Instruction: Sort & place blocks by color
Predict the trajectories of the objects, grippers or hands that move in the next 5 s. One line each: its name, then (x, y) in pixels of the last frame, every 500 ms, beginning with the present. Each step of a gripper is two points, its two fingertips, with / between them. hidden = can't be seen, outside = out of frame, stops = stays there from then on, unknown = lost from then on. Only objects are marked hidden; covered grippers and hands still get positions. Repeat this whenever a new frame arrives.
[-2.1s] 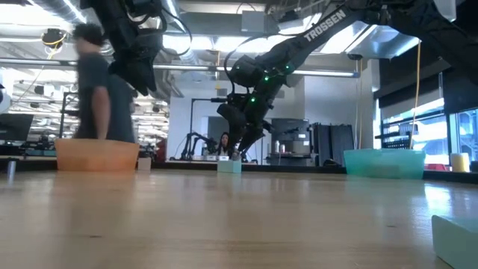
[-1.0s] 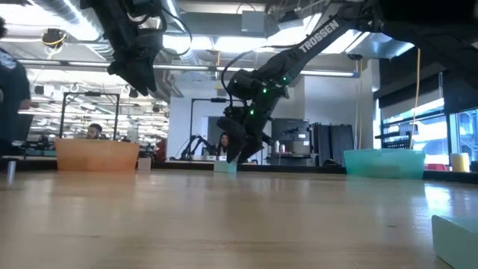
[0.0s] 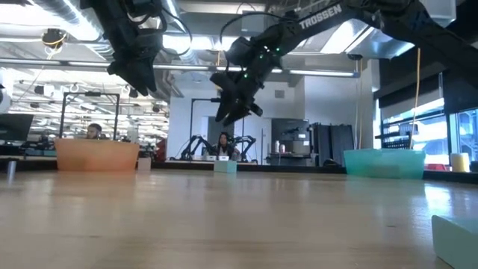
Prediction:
mint green block: (226, 167) (226, 167) (226, 167) (225, 167) (223, 167) (221, 167) (222, 167) (221, 166) (220, 166) (214, 159) (210, 147)
robot's right gripper: (217, 121)/(224, 125) (219, 126)/(225, 130) (219, 128)/(224, 131) (222, 136)/(231, 141) (218, 158)/(227, 162) (217, 150)/(225, 152) (222, 156)/(232, 158) (220, 156)/(230, 158) (218, 167)/(227, 169) (217, 166)/(224, 167) (212, 145)/(217, 148)

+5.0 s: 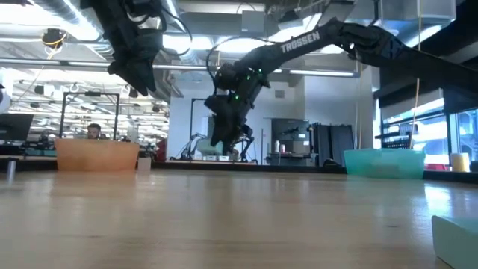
mint green block: (210, 147) (201, 116) (195, 94) (192, 84) (191, 84) (189, 85) (190, 87) (189, 86) (186, 86) (151, 73) (75, 36)
robot's left gripper: (148, 94)/(154, 90) (154, 92)/(152, 90) (176, 76)/(167, 78) (189, 61)/(181, 63) (188, 68)/(181, 74) (189, 78)/(182, 85) (188, 86)/(182, 94) (186, 88)/(180, 96) (187, 91)/(181, 97) (168, 92)/(163, 95) (92, 52)/(87, 41)
robot's right gripper: (212, 145)/(217, 148) (207, 117)/(210, 124) (203, 85)/(203, 96) (199, 77)/(200, 89) (195, 79)/(197, 91) (195, 81)/(197, 93) (195, 81)/(196, 93) (194, 80)/(195, 91) (194, 78)/(195, 90) (198, 79)/(199, 94) (215, 74)/(216, 84)

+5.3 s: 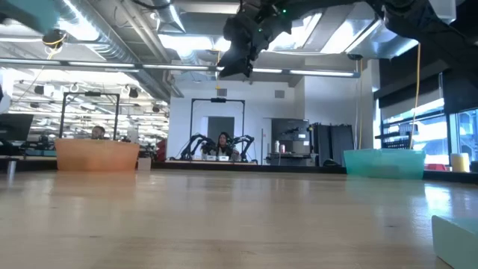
robot's left gripper: outside outside outside outside outside (7, 57)/(10, 47) (83, 66)/(86, 59) (100, 69)/(92, 62) (101, 66)/(91, 58) stops
robot's right gripper: (219, 65)/(220, 75) (223, 65)/(223, 73) (235, 46)/(228, 58) (235, 45)/(228, 58) (253, 57)/(249, 66) (290, 41)/(285, 53) (375, 29)/(366, 47) (466, 40)/outside outside outside outside

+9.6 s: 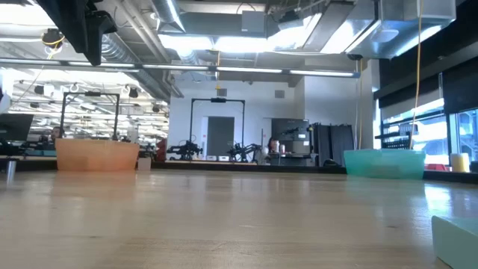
mint green block: hidden hidden hidden hidden hidden hidden hidden (316, 184) (309, 184) (298, 184) (295, 181)
robot's left gripper: (97, 64)/(84, 53) (98, 64)/(86, 54) (108, 64)/(97, 53) (108, 64)/(98, 54) (110, 66)/(101, 57) (111, 67)/(101, 57) (109, 66)/(98, 57) (114, 63)/(101, 53) (111, 60)/(95, 50) stops
robot's right gripper: outside outside outside outside outside outside outside (323, 165)/(341, 175) (298, 155)/(320, 162) (289, 178)/(312, 184) (276, 165)/(298, 173)

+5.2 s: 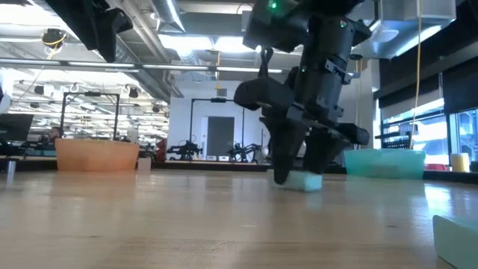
mint green block: (294, 180) (297, 185) (272, 166) (248, 148) (202, 95) (142, 18) (147, 13) (150, 10) (143, 11) (137, 12) (103, 18)
robot's left gripper: (111, 61)/(96, 50) (111, 61)/(95, 51) (110, 61)/(94, 50) (103, 61)/(85, 49) (90, 26)/(71, 6) outside outside outside (152, 0)/(135, 2) outside/(137, 0) (85, 17)/(76, 14)
robot's right gripper: (282, 185)/(305, 190) (284, 194)/(308, 199) (287, 195)/(307, 199) (272, 182)/(285, 185) (185, 82)/(194, 93) (137, 9)/(145, 25) (140, 4)/(144, 21) outside/(146, 12) outside/(146, 12) outside/(146, 13) (150, 0)/(153, 28)

